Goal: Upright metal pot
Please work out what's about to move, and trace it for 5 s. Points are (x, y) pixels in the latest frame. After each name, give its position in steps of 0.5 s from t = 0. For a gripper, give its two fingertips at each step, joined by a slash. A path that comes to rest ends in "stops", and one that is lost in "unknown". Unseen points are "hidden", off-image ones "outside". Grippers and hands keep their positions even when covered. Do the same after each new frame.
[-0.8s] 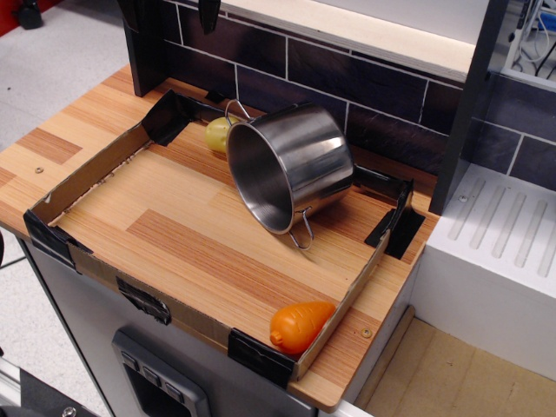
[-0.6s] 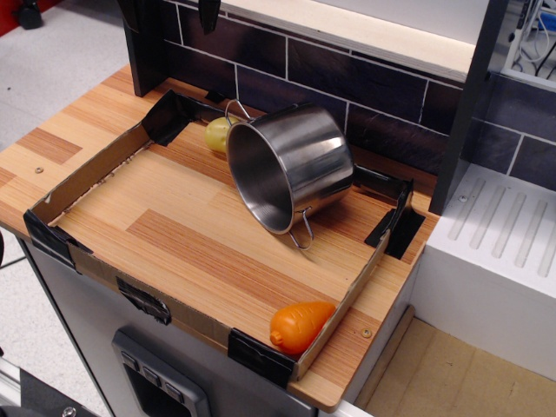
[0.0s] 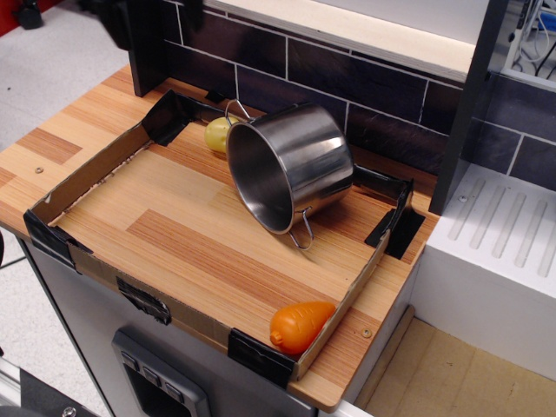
stainless steel pot: (289, 169) (289, 169) (289, 169) (292, 171) (296, 176) (301, 181) (291, 182) (260, 180) (229, 177) (215, 185) (213, 197)
black robot gripper: (123, 47)/(195, 30) (154, 84)/(214, 48) (195, 120)/(241, 71) (220, 139)/(257, 90) (235, 146)/(265, 106) (250, 153)/(273, 122) (252, 153)/(273, 131) (235, 142)/(259, 128) (218, 130)/(245, 125) (220, 140)/(252, 136) (230, 152)/(272, 142)

